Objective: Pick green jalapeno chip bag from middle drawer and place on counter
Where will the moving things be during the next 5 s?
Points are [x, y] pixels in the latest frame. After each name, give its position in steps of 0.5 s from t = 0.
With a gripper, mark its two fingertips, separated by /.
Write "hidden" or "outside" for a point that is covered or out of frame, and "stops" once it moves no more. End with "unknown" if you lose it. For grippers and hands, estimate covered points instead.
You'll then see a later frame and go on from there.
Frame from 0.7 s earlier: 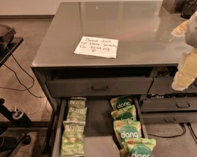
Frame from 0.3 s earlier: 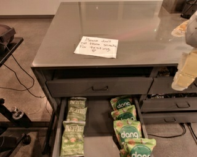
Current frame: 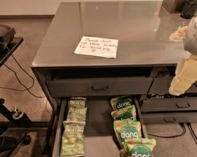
white robot gripper with yellow fingers: [170, 38]/[173, 93] [146, 60]/[147, 110] [126, 81]/[124, 125] [113, 95]/[110, 134] [111, 99]/[109, 137] [104, 105]/[104, 142] [92, 115]/[92, 150] [89, 121]/[89, 153] [87, 123]/[87, 156] [85, 123]/[86, 156] [82, 123]/[83, 156]

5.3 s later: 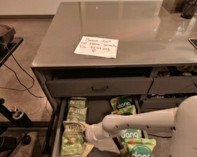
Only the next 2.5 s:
white robot gripper with yellow fingers: [80, 123]/[82, 156] [78, 123]/[80, 156] [78, 123]/[80, 154] [78, 127]/[78, 147] [78, 131]/[77, 141] [79, 131]/[80, 137]

